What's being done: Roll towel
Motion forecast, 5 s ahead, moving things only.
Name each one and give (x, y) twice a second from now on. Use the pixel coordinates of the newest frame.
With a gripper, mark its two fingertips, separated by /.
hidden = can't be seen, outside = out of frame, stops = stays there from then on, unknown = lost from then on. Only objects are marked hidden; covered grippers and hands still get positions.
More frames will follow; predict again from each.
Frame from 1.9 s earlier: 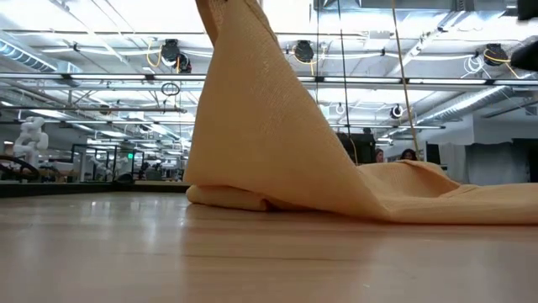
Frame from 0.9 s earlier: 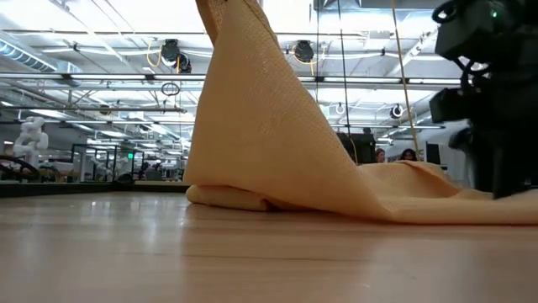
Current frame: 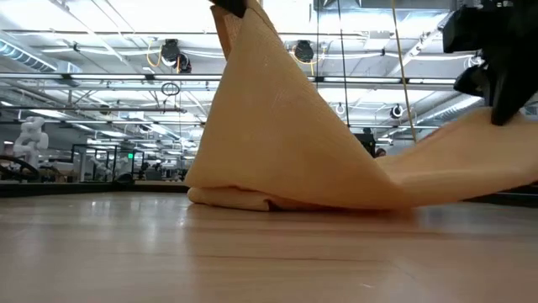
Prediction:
yellow waffle towel: (318, 145) (319, 151) (332, 130) (309, 107) (293, 91) (289, 88) (288, 88) (296, 94) (301, 101) (285, 122) (261, 152)
robot's left gripper: (245, 16)/(245, 15) (243, 14)/(243, 14) outside outside outside outside outside outside outside outside outside
robot's right gripper: (500, 125)/(496, 127) outside (442, 54)/(441, 54) outside outside outside outside outside outside (496, 7)/(495, 8) outside

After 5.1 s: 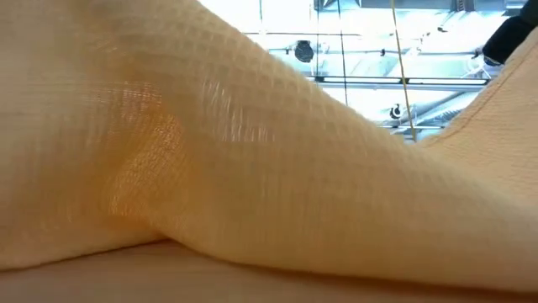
yellow waffle towel: (256, 158) (268, 155) (275, 163) (279, 180) (287, 190) (293, 199) (303, 193) (319, 175) (334, 157) (345, 150) (353, 150)
robot's left gripper: outside outside outside (238, 2)/(238, 0) (248, 31)/(248, 30) (292, 48)/(292, 47) (310, 51)/(310, 50) (328, 35)/(329, 34) (317, 26)/(317, 27) outside outside
robot's right gripper: outside (479, 48)/(478, 49) (444, 72)/(443, 73) (435, 90)/(435, 90) (435, 89)/(435, 89) (429, 123)/(428, 124) (503, 135)/(502, 136) outside (487, 49)/(486, 50) outside outside

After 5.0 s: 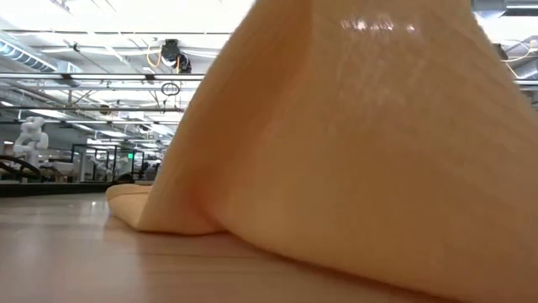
yellow waffle towel: (353, 150) (357, 162) (361, 164) (387, 206) (370, 223) stops
robot's left gripper: outside outside outside outside (262, 114)/(264, 126) (245, 155)/(247, 161) (229, 172)/(233, 175) (224, 188)/(229, 192) (221, 190)/(227, 195) (220, 187)/(224, 193) (176, 183)/(178, 192)
robot's right gripper: outside outside outside (413, 96)/(414, 103) (411, 160)/(412, 162) (391, 163)/(392, 162) (377, 133)/(380, 132) (357, 146)/(359, 147) (343, 182)/(345, 183) (348, 198)/(350, 198) (346, 190)/(348, 190)

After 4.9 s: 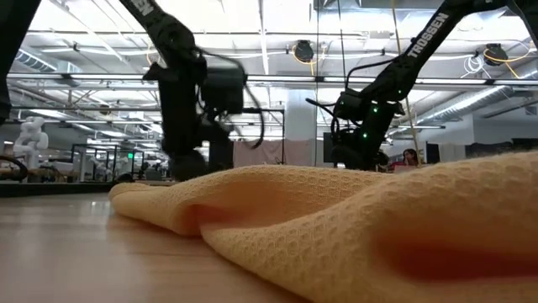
yellow waffle towel: (372, 223) (372, 223) (372, 223) (374, 223) (375, 223) (375, 223) (376, 223) (377, 220) (378, 217) stops
robot's left gripper: (180, 178)/(183, 188) (169, 188)/(171, 197) (174, 186)/(176, 195) (165, 184)/(167, 193) (164, 184)/(165, 194) (183, 171)/(187, 179) (186, 171)/(190, 179) (181, 174)/(185, 183) (165, 180)/(170, 190) (169, 160)/(176, 167) (175, 169)/(184, 174)
robot's right gripper: (345, 190)/(347, 189) (351, 193)/(353, 192) (347, 199)/(349, 199) (343, 194)/(345, 193) (343, 188)/(344, 188) (338, 193)/(344, 193) (338, 199)/(341, 199) (336, 175)/(336, 175) (346, 169)/(346, 169) (342, 166)/(342, 166) (340, 165)/(340, 164)

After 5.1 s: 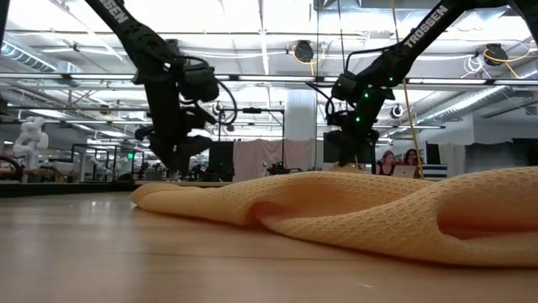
yellow waffle towel: (378, 214) (378, 214) (376, 213) (365, 209) (354, 206) (344, 203) stops
robot's left gripper: (171, 172)/(181, 176) (159, 175)/(171, 178) (163, 186)/(170, 188) (166, 191)/(166, 191) (177, 174)/(178, 174) (174, 169)/(174, 169) (178, 160)/(192, 166) (237, 122)/(251, 118) (270, 113)/(285, 100) (339, 128)/(358, 111) (376, 152)/(400, 140)
robot's right gripper: (341, 165)/(341, 165) (342, 166)/(342, 166) (341, 166)/(342, 166) (341, 166)/(341, 166) (334, 158)/(335, 158) (348, 154)/(352, 153) (355, 123)/(360, 127) (379, 145)/(380, 151) (413, 141)/(406, 151) (482, 141)/(463, 153) (508, 167)/(485, 175)

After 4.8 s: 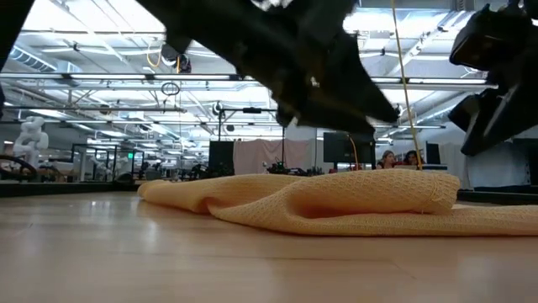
yellow waffle towel: (343, 204) (343, 204) (342, 204) (337, 194) (323, 177) (299, 189) (290, 194) (289, 195) (289, 195) (289, 196) (290, 200)
robot's left gripper: (373, 135)/(395, 124) (363, 173)/(393, 166) (333, 210)/(340, 212) (338, 150)/(339, 150) (272, 111)/(276, 105) (79, 163)/(38, 158) (203, 87)/(219, 74) (199, 137)/(207, 133) (262, 74)/(280, 41) (305, 119)/(311, 101) (310, 152)/(297, 152)
robot's right gripper: (490, 144)/(469, 155) (506, 189)/(484, 193) (487, 180)/(466, 186) (482, 169)/(461, 177) (482, 167)/(461, 176) outside/(531, 186) outside/(526, 184) outside outside outside outside

